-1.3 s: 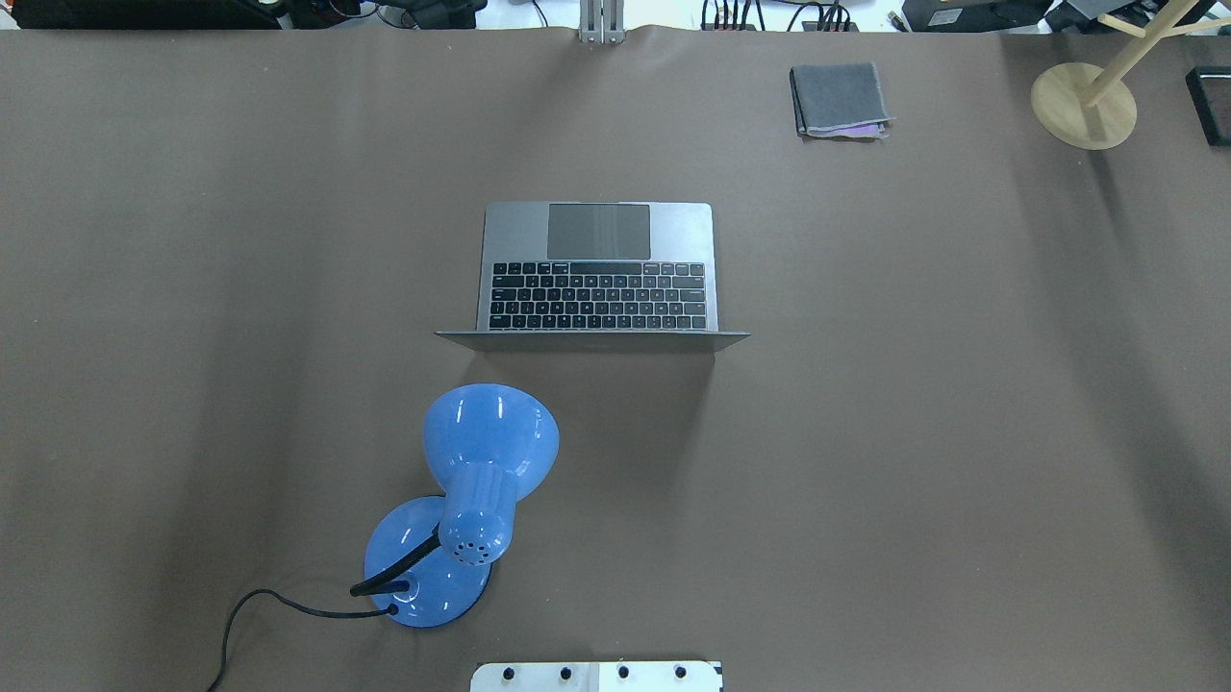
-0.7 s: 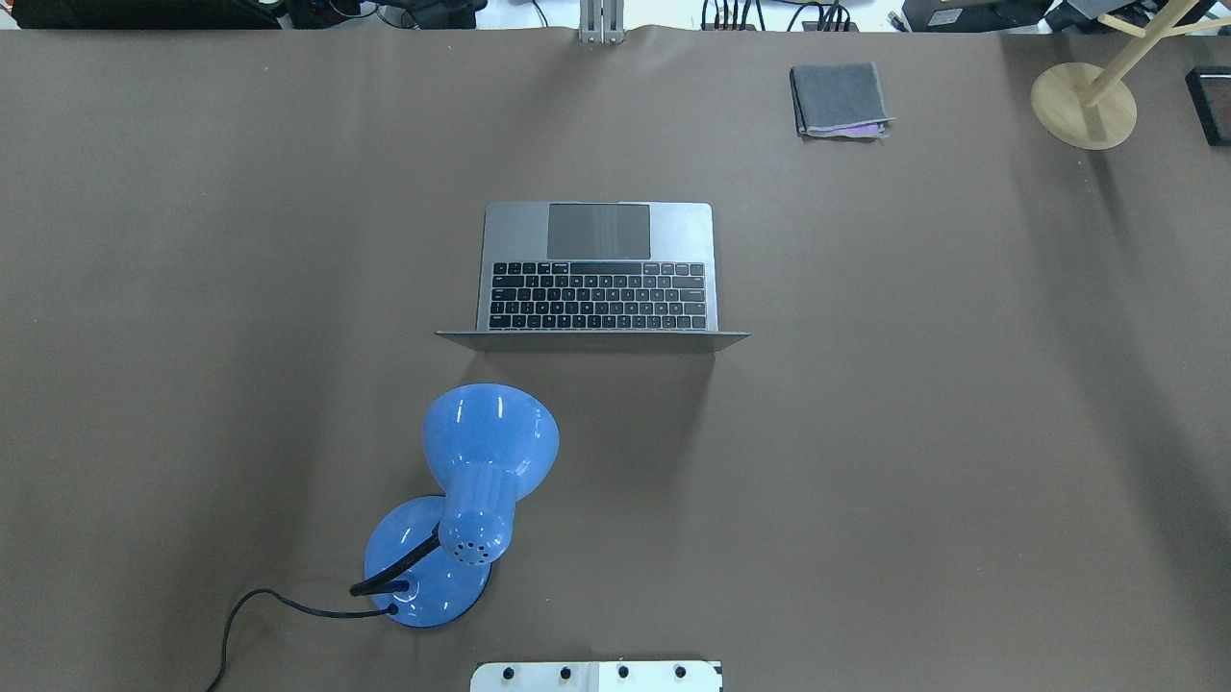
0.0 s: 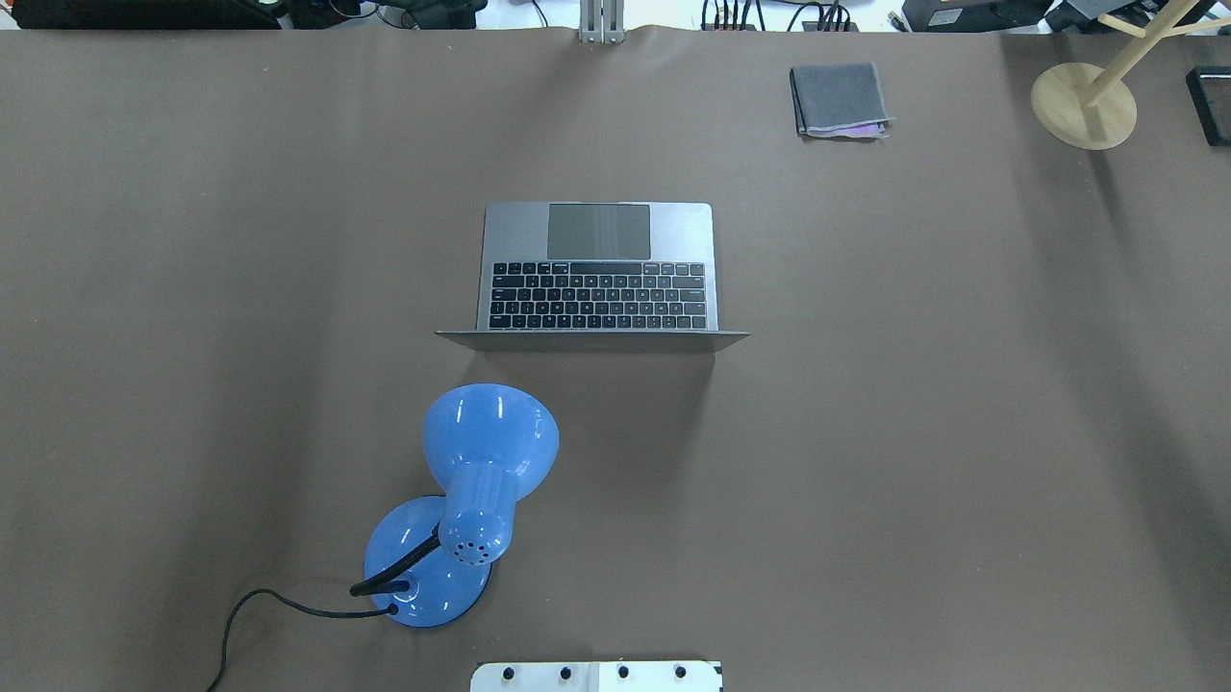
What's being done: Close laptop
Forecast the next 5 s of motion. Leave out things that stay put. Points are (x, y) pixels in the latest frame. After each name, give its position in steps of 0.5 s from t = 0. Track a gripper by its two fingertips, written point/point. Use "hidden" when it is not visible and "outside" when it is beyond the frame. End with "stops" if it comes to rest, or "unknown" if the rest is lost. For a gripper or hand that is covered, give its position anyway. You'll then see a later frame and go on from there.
robot's left gripper: outside outside outside (62, 310)/(67, 310) (277, 365)/(277, 365) (364, 390)/(364, 390) (423, 361)/(423, 361) (459, 333)/(459, 333) (482, 292)/(482, 292) (483, 242)/(483, 242) (485, 202)/(485, 202)
robot's right gripper: outside outside (1117, 282)/(1187, 278) (911, 318)/(947, 324) (764, 369)/(764, 369) (725, 365)/(725, 365) (711, 342)/(711, 342) (711, 307)/(711, 307) (714, 265)/(714, 265) (690, 221)/(690, 221) (672, 198)/(672, 198)

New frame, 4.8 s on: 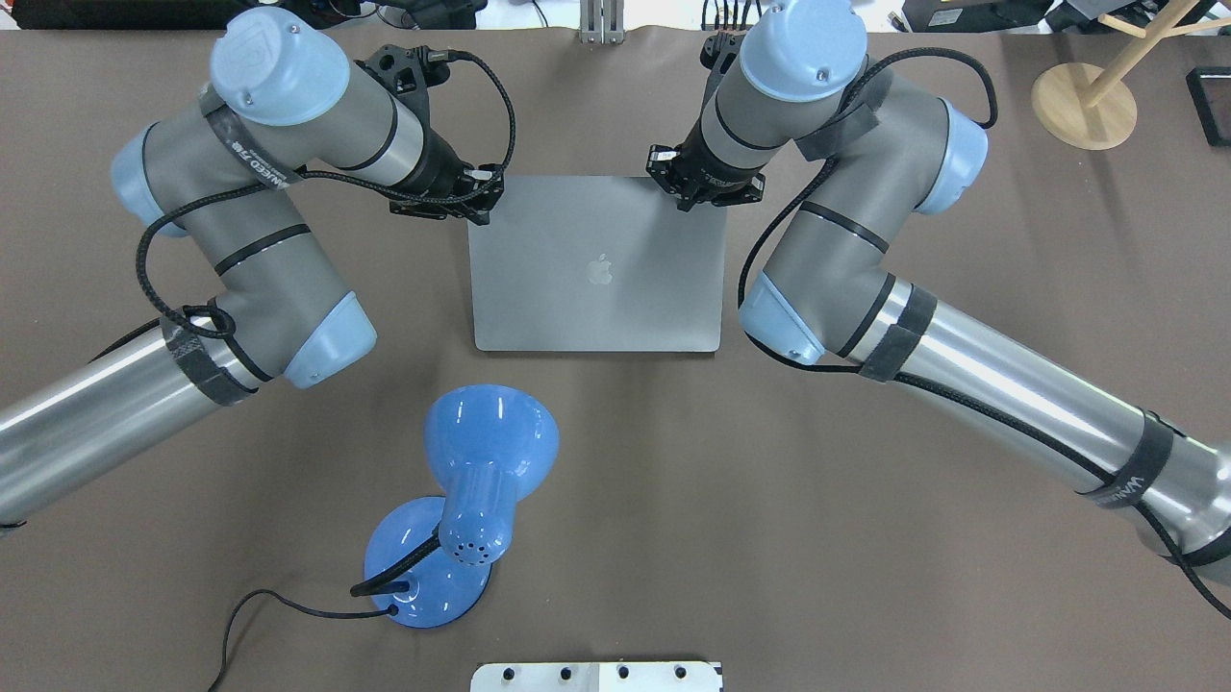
robot's left gripper: (483, 218)/(483, 218) (486, 187)/(486, 187) (485, 181)/(485, 181) (485, 171)/(485, 171) (357, 160)/(386, 156) (101, 185)/(172, 191) outside outside outside stops
robot's right gripper: (680, 205)/(680, 205) (667, 195)/(667, 195) (675, 201)/(675, 201) (684, 171)/(684, 171) (847, 120)/(853, 122) (1064, 103)/(1111, 118) (1193, 188)/outside outside outside stops

